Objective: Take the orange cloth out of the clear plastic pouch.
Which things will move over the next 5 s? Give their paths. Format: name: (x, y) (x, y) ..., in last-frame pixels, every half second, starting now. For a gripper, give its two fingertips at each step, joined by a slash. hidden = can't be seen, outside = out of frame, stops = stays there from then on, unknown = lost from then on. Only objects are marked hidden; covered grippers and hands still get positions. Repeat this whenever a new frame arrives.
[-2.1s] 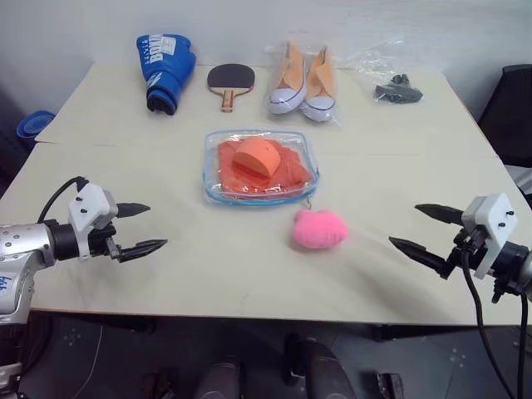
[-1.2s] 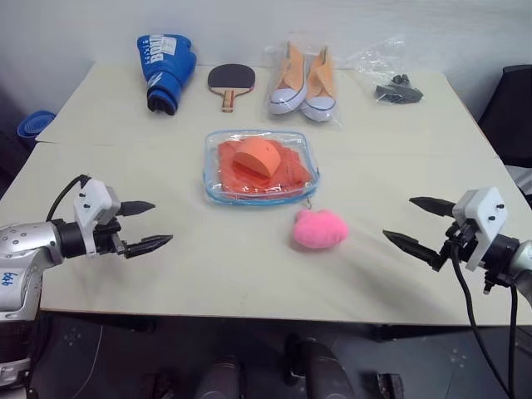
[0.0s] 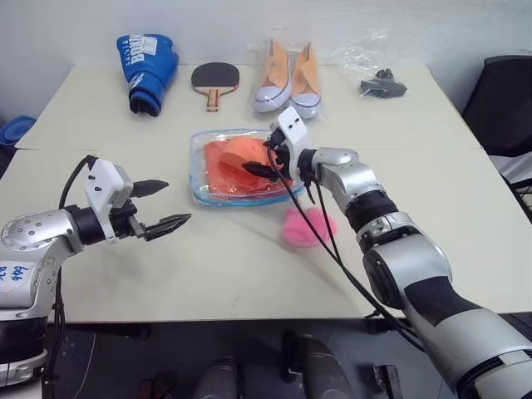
orange half-round foam block: (244, 156) (241, 156) (316, 184) (410, 217) (450, 231) (449, 233) hidden hidden hidden hidden (464, 239)
clear plastic pouch with blue trim: (247, 167) (244, 167) (247, 167) (251, 168) (254, 168) (258, 167) (270, 165) (268, 167) (258, 175) stops
orange cloth: (249, 169) (245, 169) (249, 168) (253, 168) (256, 168) (259, 167) (270, 165) (268, 167) (258, 175) stops
pink plush keychain: (308, 227) (307, 227) (309, 227) (311, 227) (313, 227) (316, 227) (328, 229) stops
left gripper: (170, 184)/(191, 214) (170, 174)/(192, 206) (214, 181)/(230, 219) (268, 191)/(275, 235) (281, 195)/(284, 239) (247, 179)/(251, 219) (223, 169)/(225, 200) (223, 188)/(222, 194) (210, 196)/(209, 208) (221, 192)/(220, 219) (227, 195)/(228, 213)
right gripper: (258, 145)/(242, 165) (259, 148)/(242, 170) (337, 179)/(319, 195) (432, 217)/(410, 229) (467, 227)/(438, 241) (436, 203)/(406, 237) (369, 216)/(355, 262) (366, 217)/(352, 263) (365, 217)/(353, 263) (364, 214)/(352, 259) (362, 214)/(349, 259)

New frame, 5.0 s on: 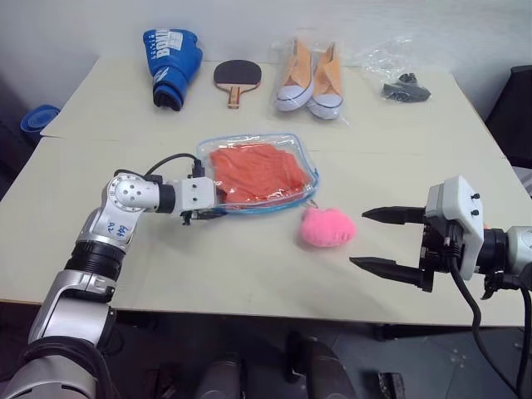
clear plastic pouch with blue trim: (257, 175) (252, 193) (255, 189) (256, 189) (257, 189) (257, 189) (251, 186) (245, 188) (244, 188) stops
orange cloth: (257, 175) (253, 192) (256, 189) (257, 188) (258, 188) (258, 188) (251, 188) (247, 189) (245, 189) stops
pink plush keychain: (327, 228) (334, 241) (333, 242) (332, 242) (332, 243) (337, 235) (264, 242) (258, 250) (261, 249) (260, 250) (258, 253)
left gripper: (227, 195)/(228, 213) (211, 220)/(209, 224) (215, 211)/(212, 231) (218, 205)/(216, 237) (236, 201)/(235, 236) (235, 200)/(236, 236) (253, 208)/(252, 244) (263, 235)/(257, 269) (258, 249)/(260, 253) (255, 248)/(258, 252) (252, 251)/(254, 254)
right gripper: (362, 214)/(349, 259) (360, 217)/(348, 262) (365, 225)/(350, 263) (363, 232)/(341, 256) (349, 239)/(327, 251) (349, 237)/(343, 243) (284, 234)/(285, 246) (276, 239)/(280, 250) (278, 240)/(281, 253) (275, 232)/(277, 247) (270, 223)/(272, 240)

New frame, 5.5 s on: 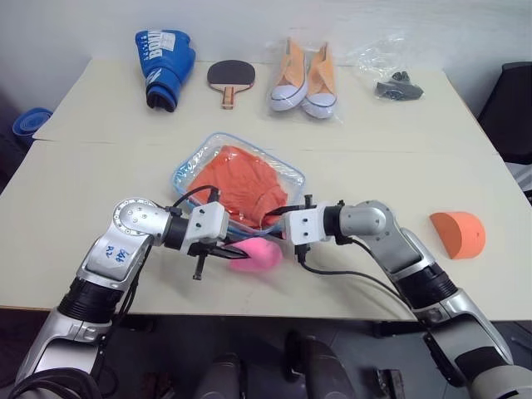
clear plastic pouch with blue trim: (239, 186) (246, 190) (274, 190) (283, 209) (285, 214) (286, 214) (286, 214) (285, 214) (305, 211) (318, 205) (319, 204)
orange cloth: (239, 188) (248, 191) (275, 192) (285, 211) (286, 214) (288, 214) (287, 214) (287, 214) (302, 213) (315, 205) (315, 204)
pink plush keychain: (255, 255) (254, 244) (209, 204) (167, 188) (184, 206) (194, 214) (195, 214) (194, 214) (211, 220) (229, 226) (229, 227)
left gripper: (248, 254)/(249, 257) (246, 242)/(248, 245) (205, 199)/(206, 203) (165, 181)/(165, 185) (162, 181)/(170, 192) (149, 165)/(167, 186) (201, 195)/(208, 219) (227, 220)/(228, 229) (260, 216)/(261, 221) (280, 209)/(280, 213) (282, 211)/(283, 215)
right gripper: (265, 214)/(268, 234) (279, 229)/(280, 234) (324, 223)/(326, 227) (349, 239)/(352, 244) (351, 225)/(346, 249) (355, 207)/(340, 254) (345, 224)/(330, 271) (342, 230)/(325, 274) (336, 229)/(319, 264) (331, 223)/(313, 246) (335, 218)/(310, 244)

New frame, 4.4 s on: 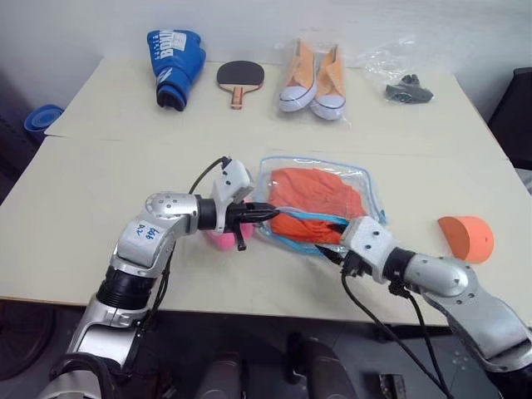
clear plastic pouch with blue trim: (318, 206) (319, 204) (320, 204) (320, 204) (320, 203) (319, 201) (317, 199) (317, 197) (321, 195) (324, 193) (318, 184)
orange cloth: (315, 206) (315, 204) (316, 204) (317, 204) (318, 203) (316, 201) (313, 199) (312, 199) (312, 208) (311, 216) (319, 232)
pink plush keychain: (229, 226) (229, 227) (230, 227) (230, 227) (230, 227) (230, 226) (229, 226) (229, 225) (231, 222) (233, 219) (229, 213)
left gripper: (278, 209)/(279, 213) (282, 211)/(283, 214) (282, 212)/(283, 216) (282, 210)/(283, 213) (283, 209)/(284, 212) (283, 206)/(284, 209) (283, 202)/(284, 206) (283, 199)/(285, 203) (281, 191)/(283, 195) (279, 183)/(281, 187) (263, 177)/(264, 180)
right gripper: (328, 225)/(314, 244) (335, 218)/(310, 246) (334, 218)/(310, 237) (324, 220)/(313, 239) (324, 219)/(319, 238) (316, 217)/(311, 236) (301, 215)/(296, 234) (296, 212)/(295, 230) (303, 226)/(303, 240) (309, 240)/(310, 251) (331, 257)/(334, 262)

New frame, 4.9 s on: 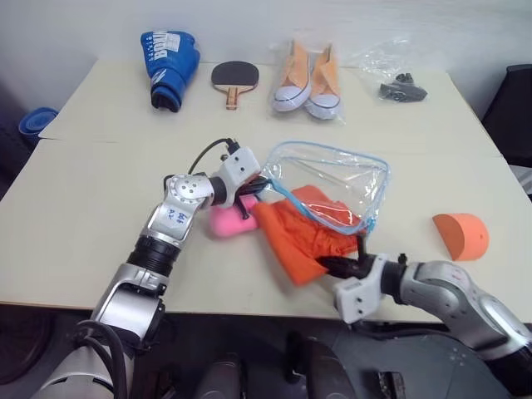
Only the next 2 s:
orange half-round foam block: (461, 236) (470, 237) (489, 246) (500, 252) (500, 254)
clear plastic pouch with blue trim: (326, 188) (287, 170) (275, 162) (289, 180) (297, 191)
orange cloth: (304, 233) (380, 229) (422, 218) (419, 216) (411, 219)
pink plush keychain: (234, 215) (209, 205) (202, 203) (207, 206) (209, 205)
left gripper: (269, 179)/(270, 182) (237, 168)/(238, 171) (231, 169)/(232, 172) (246, 184)/(248, 199) (225, 178)/(229, 207)
right gripper: (316, 259)/(318, 263) (394, 251)/(396, 256) (427, 245)/(426, 250) (422, 238)/(407, 253) (473, 254)/(441, 276)

